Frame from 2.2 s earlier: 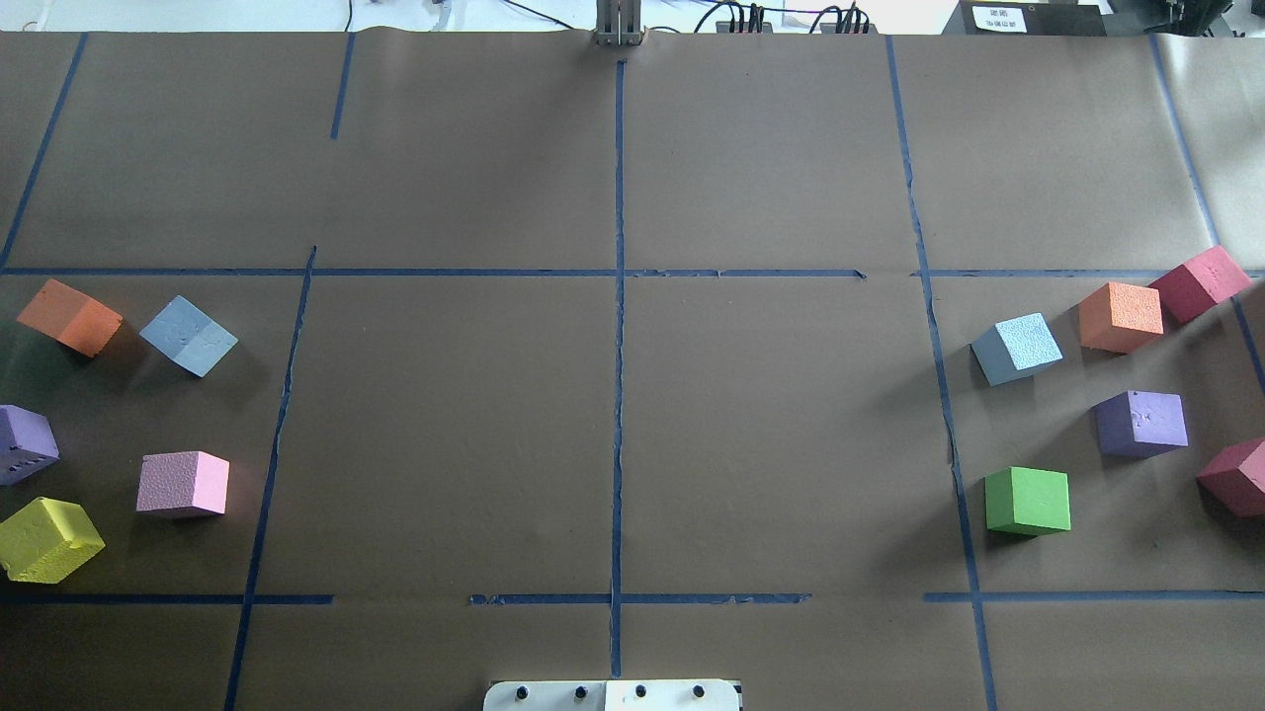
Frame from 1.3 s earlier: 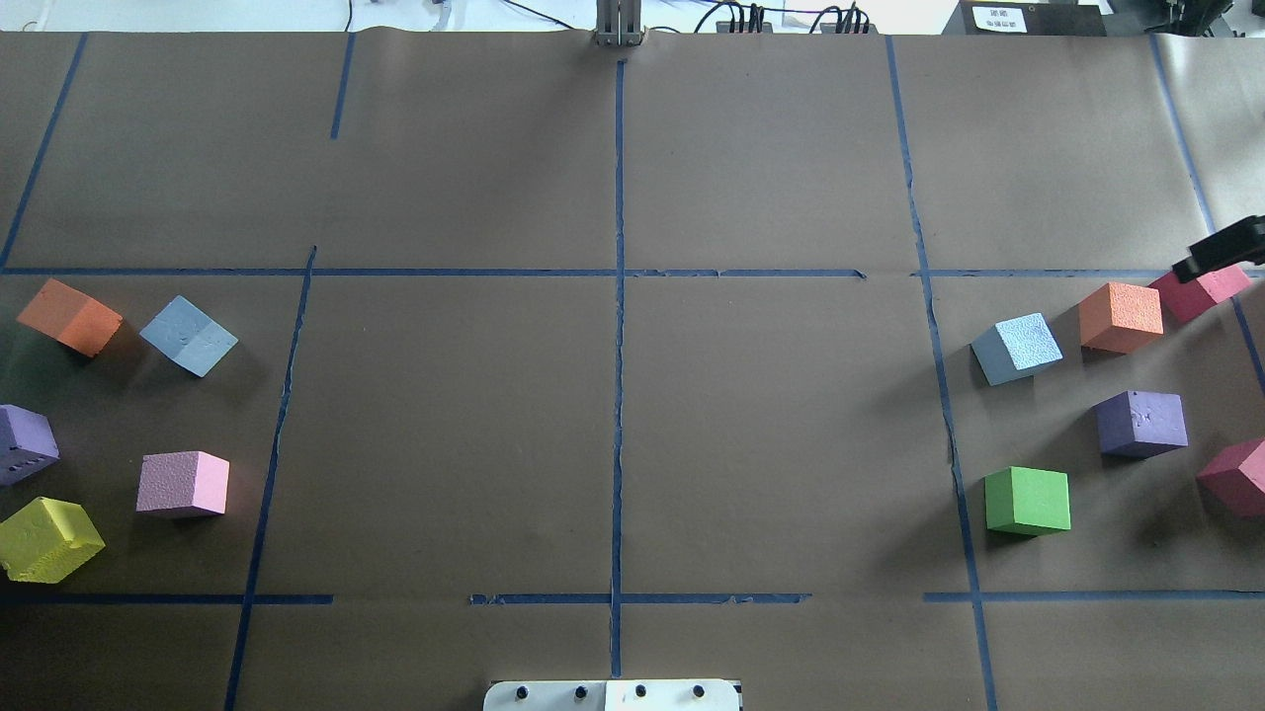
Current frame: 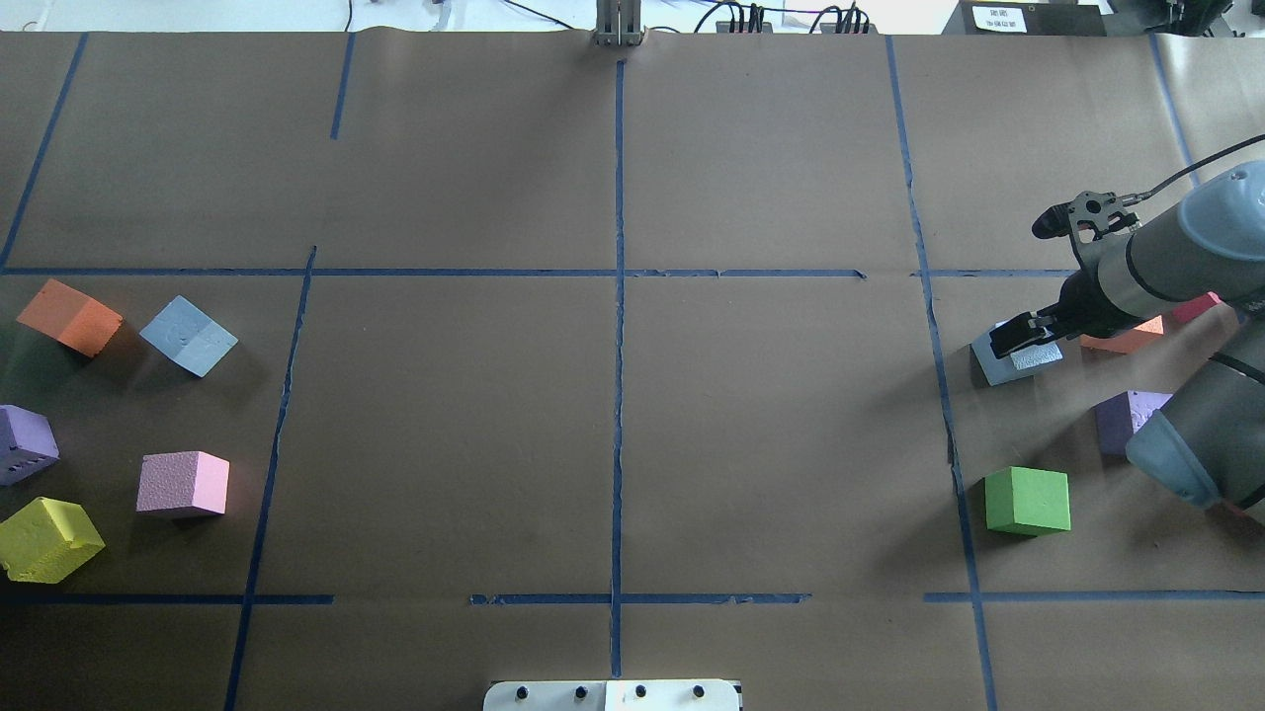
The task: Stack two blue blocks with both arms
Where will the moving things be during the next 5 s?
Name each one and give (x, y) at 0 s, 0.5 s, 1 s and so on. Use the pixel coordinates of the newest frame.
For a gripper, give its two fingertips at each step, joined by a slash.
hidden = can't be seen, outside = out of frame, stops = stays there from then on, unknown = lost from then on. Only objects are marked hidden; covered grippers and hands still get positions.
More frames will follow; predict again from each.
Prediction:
light blue block: (1016, 350) (1016, 350) (991, 339) (872, 344) (724, 355) (612, 366) stops
robot's left gripper: outside outside outside outside outside outside outside outside outside outside (103, 293)/(174, 313)
robot's right gripper: (989, 353)/(1052, 336) (974, 352)/(1035, 335) (963, 342)/(1000, 332) (788, 308)/(831, 306) (623, 329)/(668, 334) (587, 359)/(630, 366) (578, 354)/(643, 363) (684, 234)/(764, 235) (1051, 154)/(1123, 138) outside outside

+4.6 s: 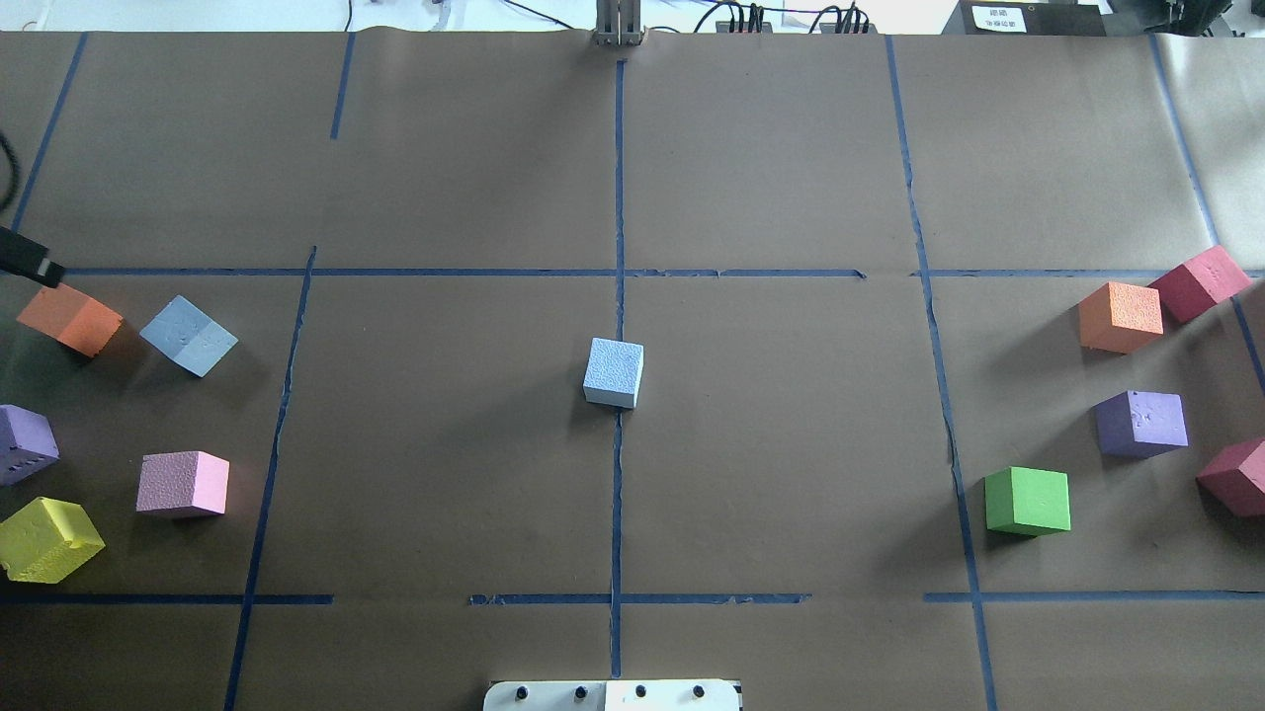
light blue block: (188, 336) (188, 336) (188, 336) (188, 336) (188, 336) (188, 336) (324, 308) (467, 296) (556, 332) (616, 358) (614, 361)
robot's left gripper: outside/(53, 278) (124, 294)/(192, 315) (139, 300)/(199, 330) (139, 305)/(197, 336) (157, 314)/(215, 345) (176, 322)/(220, 344) (260, 284)/(300, 293) (453, 291)/(500, 289) (573, 347)/(620, 345) (597, 358)/(643, 356) (586, 360)/(632, 359)

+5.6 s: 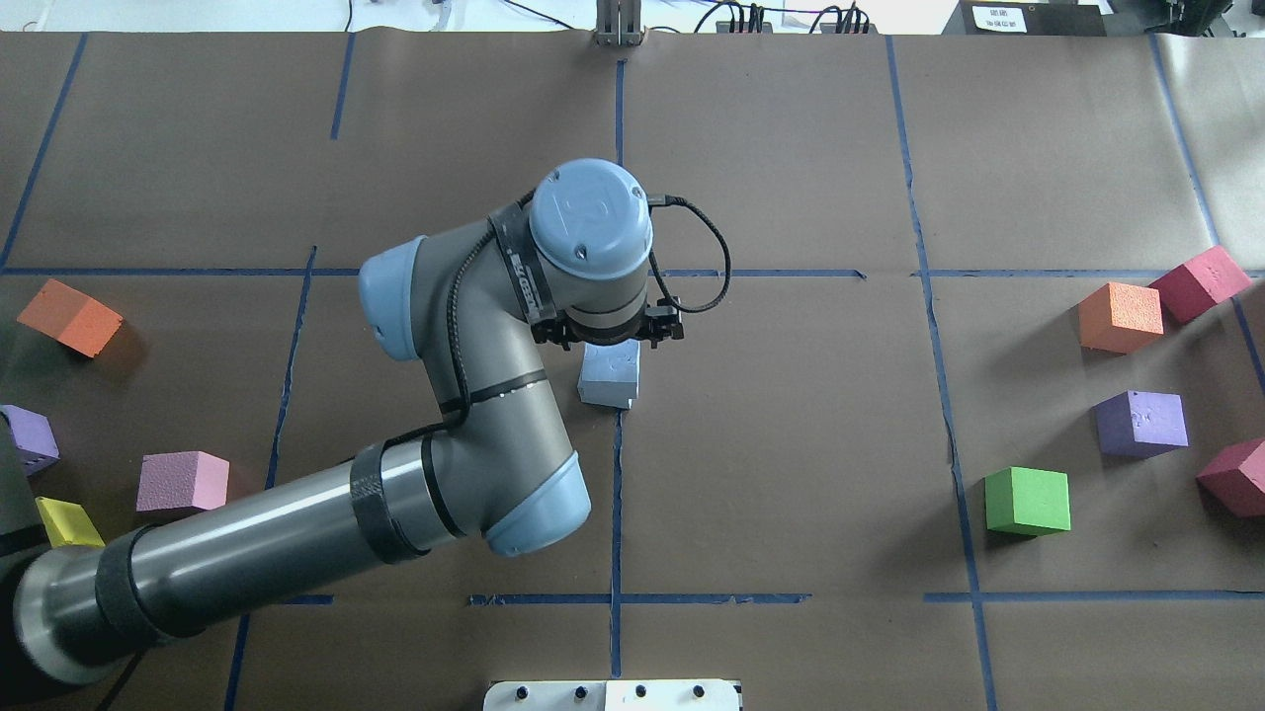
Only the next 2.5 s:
robot's left gripper: (568, 340)/(646, 339) (398, 261)/(481, 271) (12, 196)/(97, 222) outside outside outside

